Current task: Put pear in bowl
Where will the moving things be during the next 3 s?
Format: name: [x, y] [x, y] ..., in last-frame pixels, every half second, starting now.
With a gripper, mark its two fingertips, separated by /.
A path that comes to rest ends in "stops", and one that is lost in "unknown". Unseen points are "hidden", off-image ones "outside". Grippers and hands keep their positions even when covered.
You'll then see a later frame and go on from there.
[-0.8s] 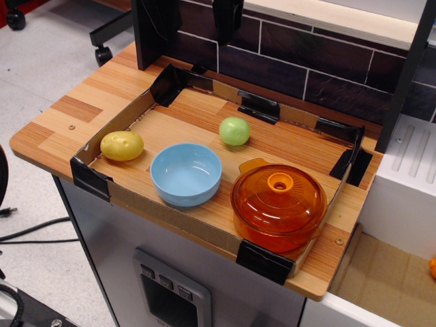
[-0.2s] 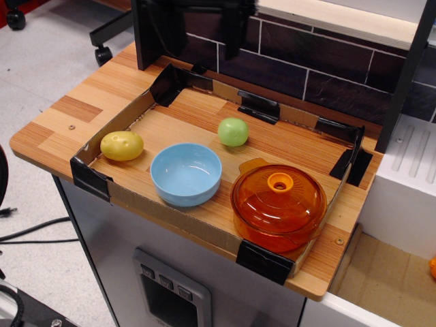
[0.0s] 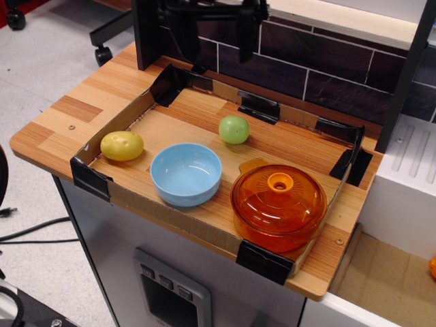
green toy pear: [234, 129] [234, 123] [238, 88] [241, 52] [245, 17] [198, 75] [174, 105]
black robot gripper: [191, 61]/[244, 62] [206, 87]/[256, 86] [212, 67]/[259, 65] [218, 47]/[263, 45] [224, 27]/[266, 25] [181, 79]/[222, 82] [157, 109]/[198, 114]

